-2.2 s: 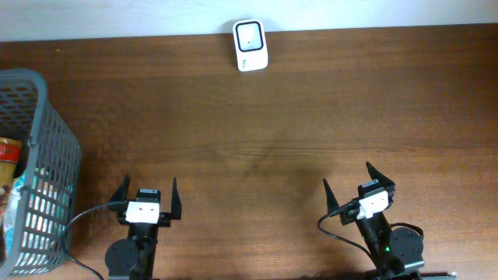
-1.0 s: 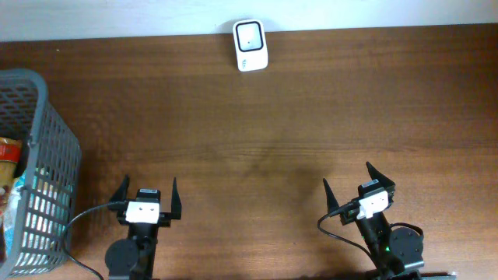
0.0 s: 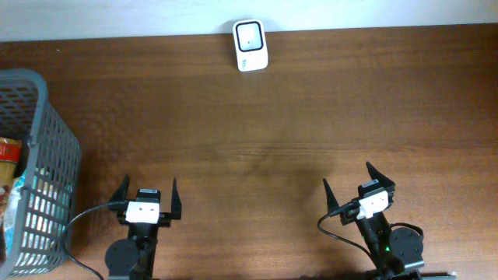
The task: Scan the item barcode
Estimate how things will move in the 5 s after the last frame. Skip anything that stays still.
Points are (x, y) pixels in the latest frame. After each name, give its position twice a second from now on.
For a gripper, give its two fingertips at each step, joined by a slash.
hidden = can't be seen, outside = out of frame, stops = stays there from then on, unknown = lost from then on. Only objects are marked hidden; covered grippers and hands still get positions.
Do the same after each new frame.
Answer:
small green tissue pack: (25, 184) (25, 184) (25, 184) (25, 184) (25, 184) (25, 184) (25, 184) (25, 184) (8, 118) (150, 131) (237, 148)
left gripper: (127, 175)/(175, 177) (127, 175)/(175, 177) (127, 175)/(175, 177) (124, 147)/(166, 156) (106, 89)/(133, 106) outside (9, 165)/(22, 191) (15, 171)/(22, 192) (3, 108)/(8, 132) (147, 120)/(148, 144) (237, 134)/(237, 158)

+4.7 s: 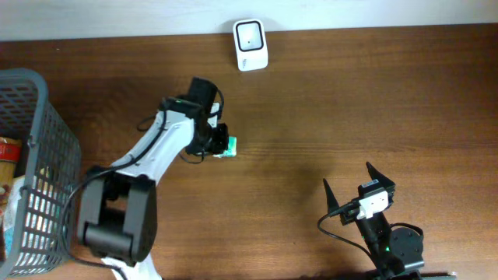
small green tissue pack: (223, 146) (247, 149) (247, 149) (247, 149) (247, 149) (247, 149) (247, 149) (247, 149) (254, 149) stops
white tube with gold cap: (42, 214) (42, 214) (42, 214) (42, 214) (42, 214) (42, 214) (30, 66) (189, 138) (225, 171) (230, 176) (230, 176)
left gripper: (220, 134)/(220, 157) (249, 135)/(249, 159) (47, 70)/(68, 93) (17, 161)/(26, 185) (17, 179)/(22, 201) (19, 183)/(23, 199) (2, 35)/(14, 54) (181, 105)/(194, 109) (215, 143)/(232, 143) (116, 74)/(133, 84) (6, 156)/(18, 174)

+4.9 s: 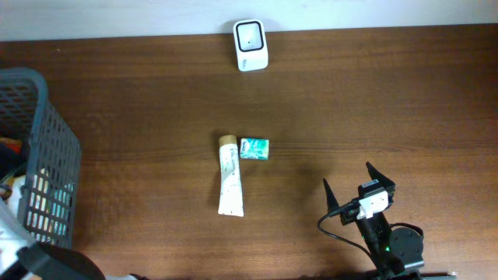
small green tissue pack: (254, 149) (254, 149) (254, 149) (254, 149) (254, 149) (254, 149) (276, 152) (282, 153) stops
white tube with gold cap: (230, 176) (230, 176) (230, 176) (230, 176) (230, 176) (230, 176) (243, 174) stops
white and cream snack bag: (23, 214) (23, 214) (23, 214) (6, 203) (78, 109) (178, 155) (210, 168) stops
teal pouch: (51, 208) (51, 208) (51, 208) (51, 208) hidden (51, 208) (51, 208) (51, 208) (56, 209) (61, 211) (12, 175)
left gripper: (4, 152)/(17, 167) (12, 176)/(21, 200) (15, 190)/(23, 208) outside (105, 82)/(117, 97) (188, 141)/(201, 153) (232, 140)/(246, 154) outside outside (36, 198)/(42, 217) outside

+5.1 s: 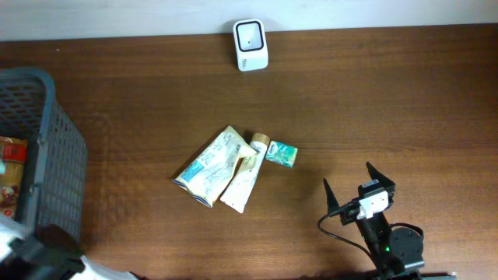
grey plastic basket: (37, 172) (37, 172) (37, 172) (37, 172) (36, 172) (35, 170) (35, 170) (35, 170) (33, 170) (24, 171) (10, 173)
teal pouch: (0, 166) (168, 148) (169, 149) (169, 150) (169, 150) (169, 150) (169, 150) (176, 154) (185, 156) stops
red spaghetti packet: (7, 198) (7, 198) (7, 198) (7, 198) (7, 197) (14, 186) (61, 130) (125, 141) (154, 168) stops
left gripper: outside (168, 131)/(174, 142) outside outside (2, 188)/(24, 192) (11, 182)/(29, 185) (56, 125)/(79, 129) (119, 121)/(143, 126) (134, 132)/(147, 149) (99, 136)/(106, 161) (80, 133)/(90, 158)

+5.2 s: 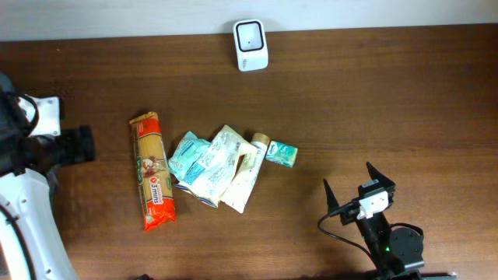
small green tissue pack: (282, 153) (282, 153) (282, 153) (282, 153) (282, 155) (287, 159) (303, 148) (300, 130) (285, 78) (253, 32) (276, 53)
left gripper: (78, 129)/(90, 154) (64, 53)/(113, 85) stops
right gripper: (324, 178)/(366, 162) (324, 177)/(368, 160) (318, 168)/(352, 145) (302, 156)/(297, 138) (295, 154)/(291, 144) (297, 161)/(293, 152) (309, 154)/(308, 146) (304, 140)/(305, 135) (290, 92)/(293, 85) (256, 42)/(260, 33) (278, 58)/(281, 48)

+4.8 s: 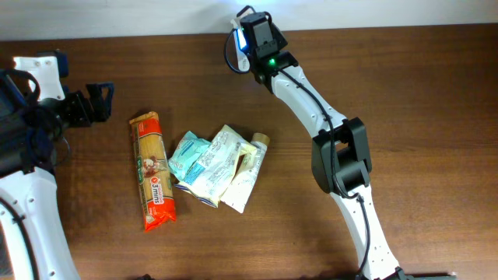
small green tissue pack: (240, 37) (329, 76) (380, 116) (400, 149) stops
white tube with gold cap: (246, 173) (246, 173) (246, 173) (246, 173) (246, 173) (265, 178) (282, 172) (297, 162) (305, 156) (294, 127) (269, 29)
right gripper: (243, 44)/(246, 34) (331, 80)/(333, 70) (372, 110)/(364, 98) (337, 138)/(319, 129) (258, 160)/(257, 147) (261, 167)/(271, 163) (276, 167)/(287, 162) (292, 166)/(301, 158) (302, 169)/(309, 158) (292, 151)/(297, 145) (268, 50)/(274, 44)

